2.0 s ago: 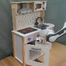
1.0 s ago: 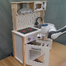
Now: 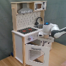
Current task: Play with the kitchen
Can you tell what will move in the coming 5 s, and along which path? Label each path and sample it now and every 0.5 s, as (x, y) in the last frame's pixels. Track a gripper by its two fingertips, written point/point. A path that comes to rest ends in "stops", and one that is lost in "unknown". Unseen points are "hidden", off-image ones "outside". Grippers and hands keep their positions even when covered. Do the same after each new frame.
gripper: (42, 42)/(48, 43) (43, 40)/(49, 41) (45, 38)/(51, 39) (47, 35)/(53, 38) (48, 33)/(55, 35) (49, 31)/(55, 33) (49, 29)/(55, 32) (48, 28)/(54, 31) (48, 28)/(54, 31) (49, 29)/(55, 32) (48, 31)/(54, 33)

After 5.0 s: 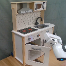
gripper: (48, 31)/(54, 33) (46, 33)/(51, 34) (42, 36)/(47, 36) (40, 39)/(44, 38) (38, 42)/(42, 41) (37, 44)/(40, 42) (36, 45)/(39, 43) (37, 43)/(40, 42) (39, 40)/(42, 40) (41, 39)/(45, 39) (43, 38)/(46, 38)

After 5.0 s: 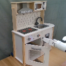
gripper: (43, 38)/(46, 38) (43, 37)/(46, 39) (42, 37)/(45, 40) (41, 36)/(43, 38) (40, 36)/(43, 39) (41, 36)/(43, 38) (40, 35)/(43, 37) (39, 34)/(42, 36) (38, 35)/(41, 37) (38, 34)/(41, 37) (38, 34)/(40, 37)

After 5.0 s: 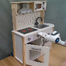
gripper: (38, 34)/(40, 37) (38, 35)/(39, 36) (38, 36)/(38, 36) (38, 36)/(38, 36) (38, 36)/(38, 36) (38, 36)/(38, 36) (38, 36)/(38, 36) (38, 36)/(38, 36) (38, 36)/(39, 36) (37, 36)/(40, 35) (38, 37)/(41, 36)

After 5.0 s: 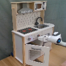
gripper: (38, 37)/(41, 36) (39, 36)/(43, 35) (41, 32)/(44, 32) (42, 28)/(46, 29) (43, 25)/(47, 27) (44, 21)/(48, 24) (44, 20)/(47, 23) (44, 20)/(46, 24) (44, 20)/(47, 25) (44, 20)/(46, 25) (43, 20)/(45, 25)

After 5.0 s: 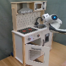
gripper: (43, 20)/(45, 25) (41, 19)/(43, 24) (40, 19)/(42, 24) (39, 20)/(41, 25) (39, 23)/(41, 27) (41, 23)/(42, 27) (41, 24)/(43, 27) (41, 25)/(42, 28) (41, 25)/(41, 28) (40, 26)/(41, 29) (40, 27)/(40, 29)

